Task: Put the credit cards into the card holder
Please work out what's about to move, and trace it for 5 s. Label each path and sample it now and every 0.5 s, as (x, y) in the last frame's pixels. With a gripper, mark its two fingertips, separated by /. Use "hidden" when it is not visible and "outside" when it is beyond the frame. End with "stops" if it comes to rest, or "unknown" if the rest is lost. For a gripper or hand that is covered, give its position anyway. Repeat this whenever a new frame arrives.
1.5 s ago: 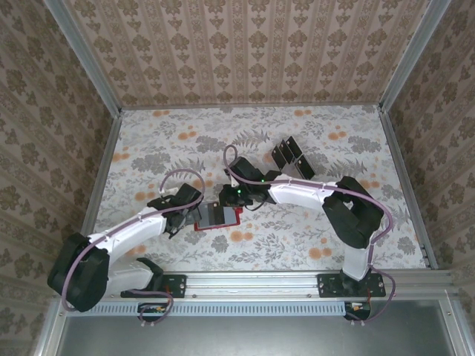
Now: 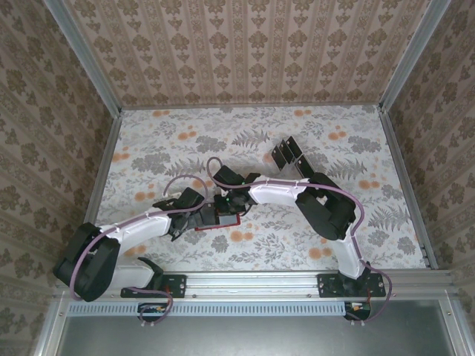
robot's left gripper: (167, 225)/(192, 218) (164, 225)/(190, 217) (164, 222)/(189, 215) (167, 223)/(192, 216) (168, 222)/(193, 216) (169, 222)/(194, 216) (165, 221)/(191, 214) (162, 220)/(188, 213) (168, 213)/(193, 205) (170, 213)/(196, 205) (180, 207)/(205, 200)
robot's right gripper: (219, 213)/(220, 213) (214, 213)/(215, 213) (222, 213)/(223, 213) (221, 209)/(223, 209) (223, 211)/(224, 211) (220, 210)/(220, 210) (215, 211)/(216, 211) (215, 212)/(215, 212) (222, 201)/(235, 200) (227, 208)/(241, 203) (244, 207)/(244, 207)

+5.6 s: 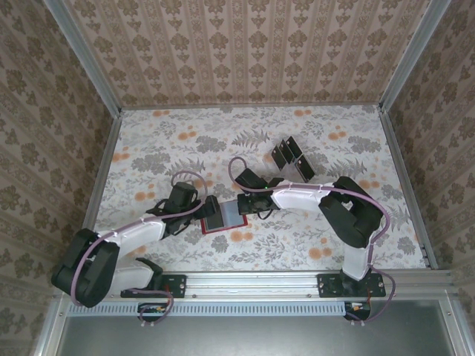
red card holder: (223, 217) (222, 216) (225, 215) (232, 214) (240, 212) (244, 211) stops
robot's left gripper: (192, 209)/(214, 203) (199, 208)/(221, 203) (206, 206)/(227, 201) (218, 204)/(239, 201) (227, 203)/(248, 200) (228, 206)/(249, 204) (204, 185)/(226, 178) (187, 199)/(211, 191) (195, 197)/(219, 192) (213, 196)/(237, 195) (215, 212)/(239, 214)
robot's right gripper: (245, 207)/(245, 207) (243, 207)/(244, 207) (242, 207)/(243, 207) (243, 206)/(243, 206) (246, 204)/(247, 205) (255, 200)/(264, 204) (250, 205)/(255, 206) (230, 209)/(232, 209) (248, 213)/(249, 213) stops

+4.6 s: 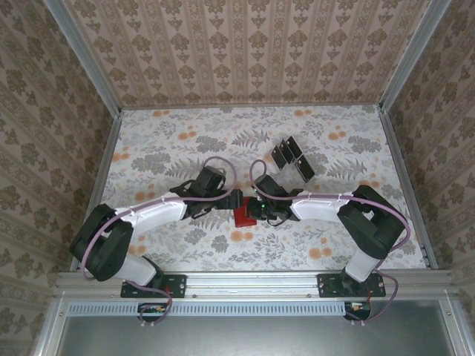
robot's left gripper: (215, 198)/(238, 198) (216, 211)/(239, 213) stops
robot's right gripper: (248, 212)/(249, 212) (248, 212)/(249, 212) (248, 212)/(249, 212) (249, 211)/(250, 211) (254, 196)/(262, 197) (247, 200)/(257, 199) (253, 205)/(258, 203) (253, 204)/(259, 202) (252, 203)/(258, 202) (254, 203)/(256, 202) (253, 202)/(253, 202)

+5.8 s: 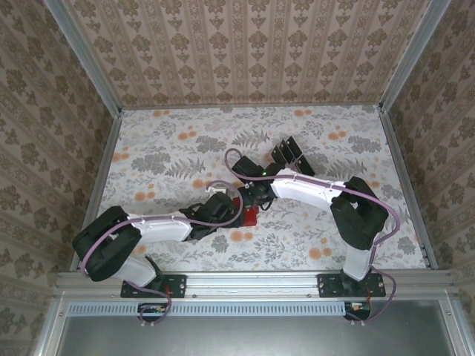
robot's left gripper: (215, 213)/(239, 214) (215, 213)/(239, 214) (215, 213)/(239, 214) (215, 213)/(239, 214) (215, 213)/(239, 213) (215, 213)/(239, 214) (215, 213)/(239, 214) (215, 213)/(239, 213) (206, 216)/(229, 216) (210, 218)/(233, 219) (212, 218)/(235, 220)

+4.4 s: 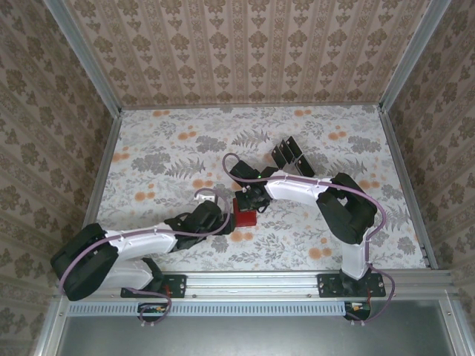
robot's left gripper: (207, 218)/(231, 219) (212, 218)/(235, 220) (212, 218)/(235, 220) (212, 218)/(235, 219) (212, 217)/(235, 219) (212, 217)/(235, 219) (212, 217)/(235, 218) (202, 217)/(227, 215) (174, 188)/(199, 180) (130, 162)/(158, 153) (132, 178)/(158, 173)
robot's right gripper: (246, 207)/(246, 207) (246, 207)/(246, 207) (248, 209)/(249, 209) (248, 212)/(249, 212) (248, 214)/(249, 213) (249, 214)/(250, 214) (249, 216)/(250, 216) (238, 212)/(248, 211) (235, 183)/(257, 180) (316, 143)/(343, 152) (332, 173)/(358, 180)

